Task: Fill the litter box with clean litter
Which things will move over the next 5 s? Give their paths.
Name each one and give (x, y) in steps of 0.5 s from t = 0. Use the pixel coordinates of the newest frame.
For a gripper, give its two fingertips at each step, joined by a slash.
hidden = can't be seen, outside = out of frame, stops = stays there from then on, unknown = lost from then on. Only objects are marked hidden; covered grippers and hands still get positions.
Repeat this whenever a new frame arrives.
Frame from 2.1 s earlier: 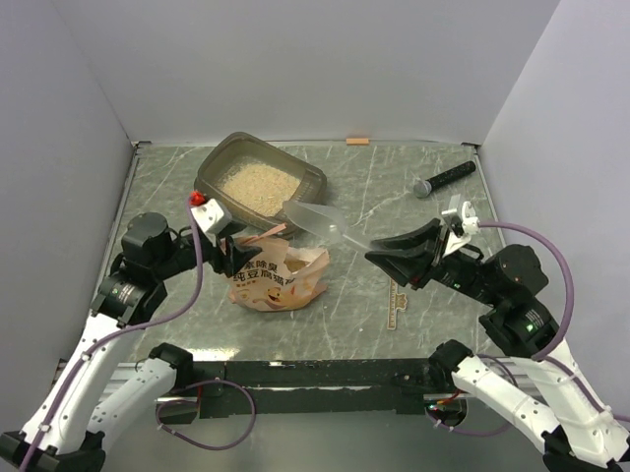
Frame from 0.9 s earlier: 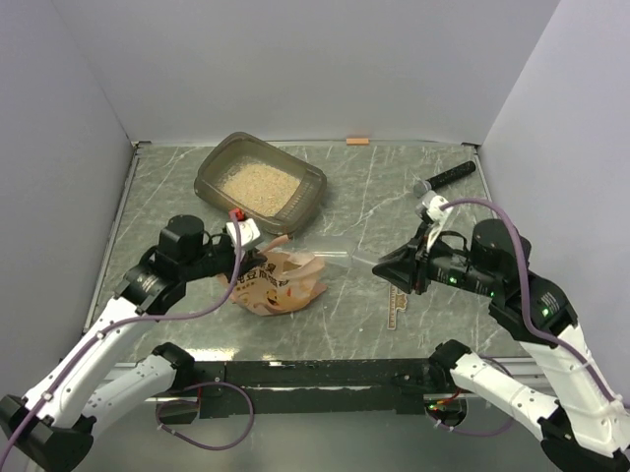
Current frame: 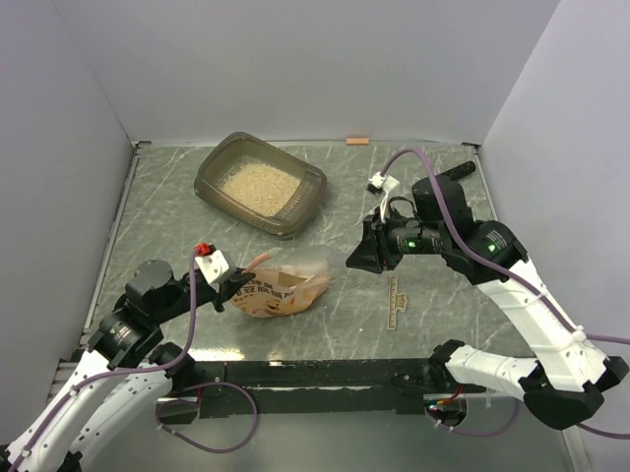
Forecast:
clear plastic scoop: (313, 261) (308, 269) (296, 273) (292, 276) (287, 282) (281, 288) (270, 292) (247, 289) (257, 286) (275, 289) (289, 291)
orange printed litter bag: (279, 289) (278, 288) (278, 286) (280, 289) (278, 291) (275, 293) (268, 293) (245, 290) (241, 291) (246, 292) (249, 294)
robot's left gripper: (254, 273)/(254, 273) (258, 268)/(258, 268) (260, 269)/(260, 269) (268, 273)/(268, 273) (270, 273)/(270, 273) (272, 277)/(272, 277) (255, 265)/(255, 265) (230, 258)/(230, 258) (239, 261)/(239, 261) (251, 267)/(251, 267) (253, 271)/(253, 271)
robot's right gripper: (347, 262)/(352, 257) (340, 273)/(345, 268) (323, 266)/(328, 263) (319, 267)/(325, 265) (306, 285)/(311, 284) (309, 298)/(312, 298) (297, 291)/(299, 292) (257, 287)/(259, 288) (282, 287)/(283, 287) (310, 292)/(311, 292) (324, 295)/(324, 296)

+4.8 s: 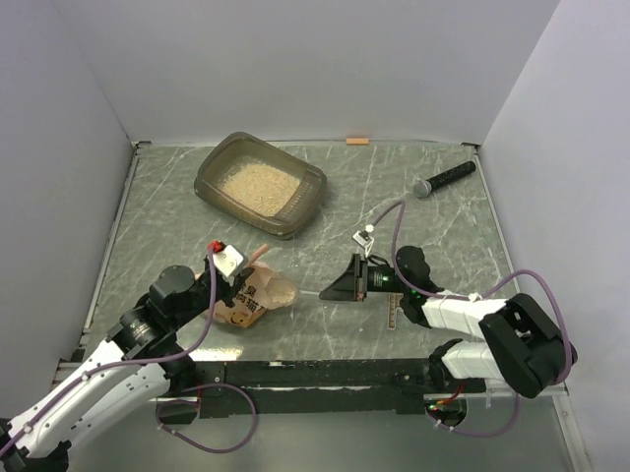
clear plastic scoop: (285, 290) (291, 292) (295, 290) (297, 285) (291, 270) (286, 222) (284, 189) (280, 184) (283, 184) (308, 185) (314, 258)
robot's left gripper: (253, 269)/(253, 269) (254, 272)/(254, 272) (253, 272)/(253, 272) (243, 265)/(243, 265) stops
robot's right gripper: (319, 294)/(320, 295) (328, 296)/(328, 298) (331, 295)/(331, 298) (335, 289)/(335, 291) (329, 273)/(329, 276) (316, 225)/(316, 229) (308, 191)/(310, 195) (295, 181)/(301, 182) (285, 202)/(292, 199) (324, 192)/(331, 189) (340, 271)/(345, 267)

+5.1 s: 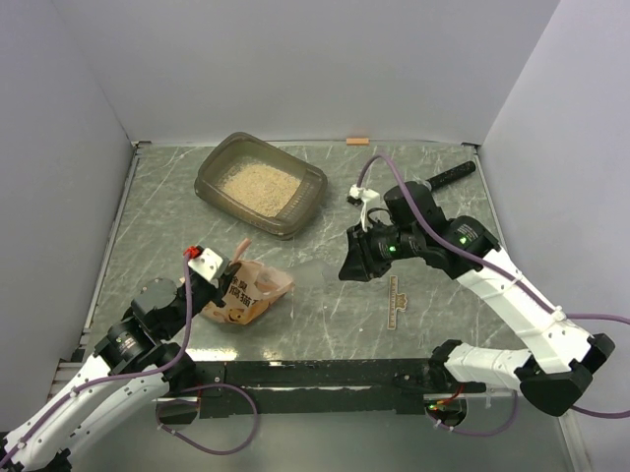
clear plastic scoop: (314, 273) (296, 277) (277, 281) (258, 282) (249, 287) (249, 290) (254, 290) (266, 290) (275, 290) (283, 289) (285, 287)
robot's right gripper: (340, 275)/(345, 271) (323, 277)/(327, 274) (292, 278)/(296, 276) (272, 276)/(277, 277) (258, 285)/(262, 287) (260, 290)/(262, 292) (274, 291)/(275, 293) (289, 291)/(290, 293) (305, 291)/(305, 294) (316, 291)/(316, 294) (323, 288)/(322, 289)

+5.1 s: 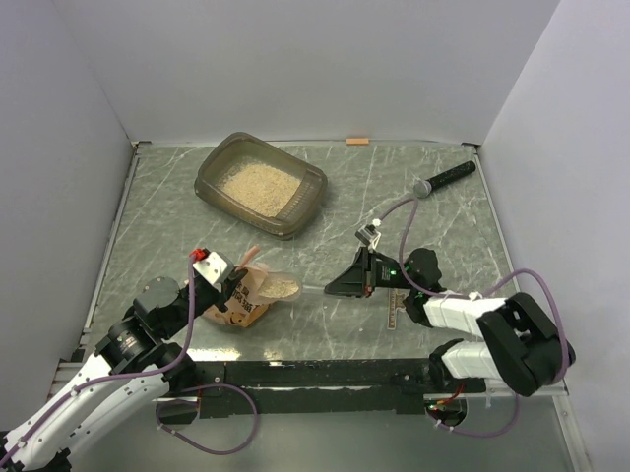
clear plastic scoop: (285, 286) (290, 291) (297, 282) (300, 249) (295, 216) (286, 194) (281, 184) (290, 185) (312, 219) (303, 255) (284, 280)
robot's right gripper: (324, 288)/(324, 289) (328, 293)/(328, 294) (335, 288)/(335, 291) (339, 262)/(339, 264) (326, 216)/(326, 220) (300, 182)/(303, 186) (291, 192)/(297, 191) (297, 196)/(304, 194) (331, 226)/(337, 224) (337, 273)/(341, 271) (310, 280)/(314, 278)

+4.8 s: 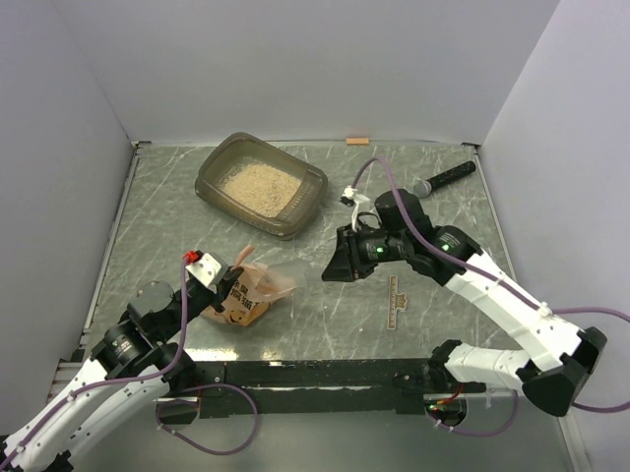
clear plastic scoop: (296, 273) (275, 282) (262, 284) (252, 285) (246, 288) (250, 289) (262, 287) (273, 288) (279, 288) (283, 287) (287, 284)
robot's right gripper: (323, 277)/(327, 274) (295, 284)/(300, 283) (282, 278)/(287, 279) (267, 282)/(272, 283) (261, 289)/(264, 291) (267, 292)/(268, 294) (281, 289)/(282, 292) (294, 290)/(294, 293) (300, 291)/(300, 292) (306, 290)/(306, 292) (308, 289)/(308, 290)

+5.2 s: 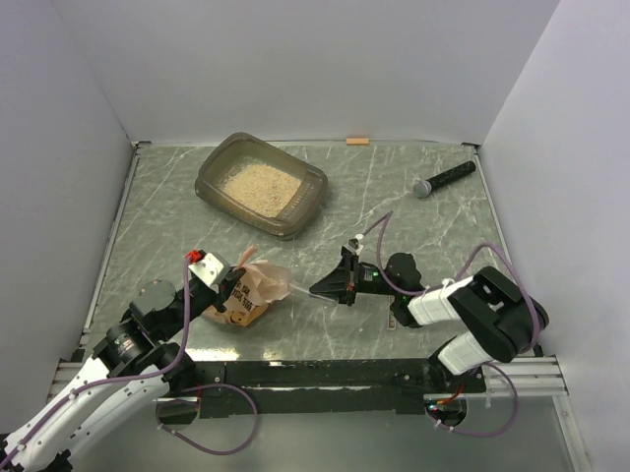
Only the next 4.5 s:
clear plastic scoop: (288, 283) (291, 277) (292, 276) (291, 282) (289, 282) (281, 277) (288, 270) (295, 261) (285, 273) (277, 283)
robot's left gripper: (244, 269)/(244, 269) (243, 269)/(243, 269) (243, 269)/(243, 269) (242, 269)/(242, 269) (241, 269)/(241, 269) (241, 269)/(241, 269) (237, 265)/(242, 270) (222, 248)/(233, 260) (231, 259)/(241, 279) (231, 262)/(240, 283)
robot's right gripper: (309, 288)/(309, 290) (319, 284)/(318, 285) (322, 289)/(322, 289) (318, 297)/(318, 298) (320, 301)/(321, 302) (305, 286)/(306, 286) (308, 287)/(308, 287) (339, 269)/(339, 269) (331, 291)/(331, 291) (330, 297)/(330, 297)

